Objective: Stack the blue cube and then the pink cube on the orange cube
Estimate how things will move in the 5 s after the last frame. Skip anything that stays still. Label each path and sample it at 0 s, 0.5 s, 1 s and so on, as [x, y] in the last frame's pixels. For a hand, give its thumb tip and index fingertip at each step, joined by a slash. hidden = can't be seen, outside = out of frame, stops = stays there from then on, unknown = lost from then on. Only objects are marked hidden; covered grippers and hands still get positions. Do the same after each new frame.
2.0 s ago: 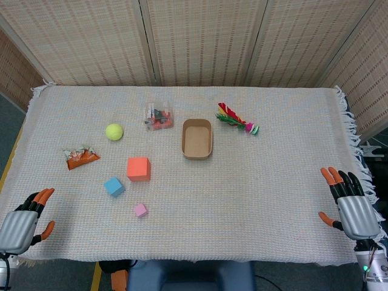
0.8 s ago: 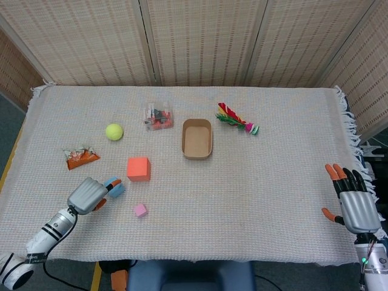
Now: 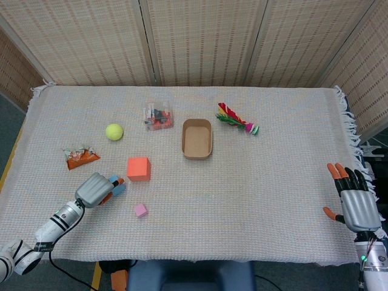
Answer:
blue cube: [116, 186] [115, 186] [110, 185] [113, 178] [127, 167] [137, 165] [139, 164] [133, 163] [134, 165] stops
left hand: [112, 193]/[122, 180] [110, 194]/[121, 181] [104, 195]/[115, 181] [109, 188]/[120, 176] [124, 177]/[136, 168] [134, 175]/[147, 167] [135, 175]/[149, 167] [130, 173]/[142, 167] [131, 174]/[143, 169] stops

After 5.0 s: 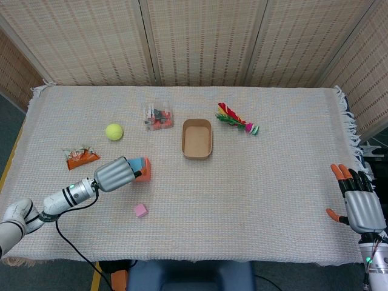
pink cube: [141, 210] [141, 210] [141, 210] [141, 210] [141, 210] [141, 211] [140, 212] [135, 212] [126, 203] [112, 187] [115, 173]
left hand: [132, 175]/[145, 170] [133, 176]/[145, 170] [133, 176]/[146, 172] [133, 182]/[150, 171] [128, 204]/[148, 189] [125, 221]/[145, 202] [130, 219]/[147, 204] [129, 216]/[140, 205] [120, 208]/[129, 196] [108, 193]/[113, 180] [112, 180]/[115, 166]
right hand: [327, 210]/[332, 165] [327, 210]/[332, 165] [327, 210]/[332, 166] [326, 210]/[331, 166] [324, 212]/[327, 168] [323, 215]/[326, 170] stops

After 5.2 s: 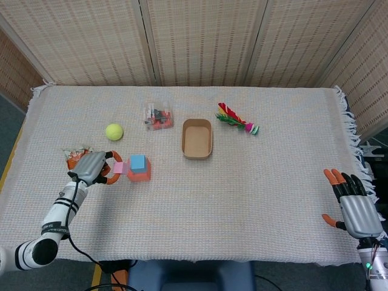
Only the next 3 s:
pink cube: [121, 168] [130, 159] [137, 159] stops
left hand: [118, 175]/[121, 161] [127, 166]/[129, 153] [134, 165]/[136, 152] stops

